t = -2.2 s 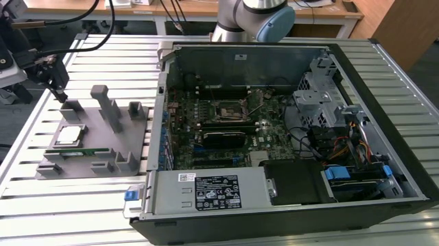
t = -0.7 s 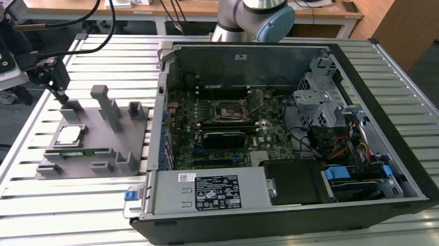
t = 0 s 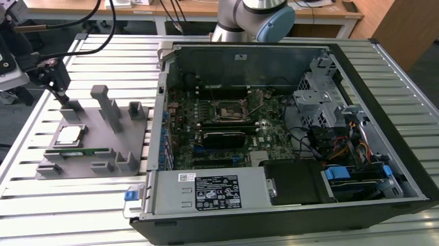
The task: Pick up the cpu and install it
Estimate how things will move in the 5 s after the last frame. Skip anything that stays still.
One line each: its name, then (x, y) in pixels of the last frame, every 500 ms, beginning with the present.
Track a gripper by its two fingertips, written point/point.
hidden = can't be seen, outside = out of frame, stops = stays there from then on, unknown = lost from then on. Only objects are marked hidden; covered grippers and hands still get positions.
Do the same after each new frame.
gripper: (66, 104)/(35, 104) (66, 104)/(35, 105) (66, 104)/(36, 105) (67, 105)/(36, 106) (67, 105)/(37, 106) (67, 106)/(37, 107) (68, 106)/(37, 107) (68, 107)/(38, 108) (69, 109)/(39, 109) (70, 110)/(40, 111) (70, 112)/(41, 113)

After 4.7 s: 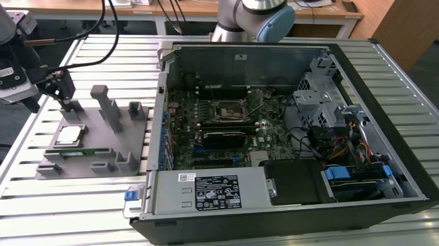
gripper: (70, 111)/(40, 111) (70, 113)/(41, 114) (71, 116)/(41, 116) (72, 118)/(43, 119) (73, 121)/(44, 122) (74, 123)/(45, 124) (75, 126)/(47, 126) (76, 127)/(49, 128) (77, 129)/(50, 129) (78, 130)/(51, 131) (79, 131)/(52, 132)

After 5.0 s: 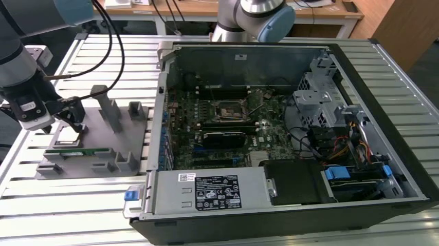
gripper: (79, 131)/(52, 132) (79, 132)/(52, 132) (80, 133)/(53, 133) (81, 134)/(55, 135) (82, 135)/(56, 136) (81, 136)/(58, 136) stops

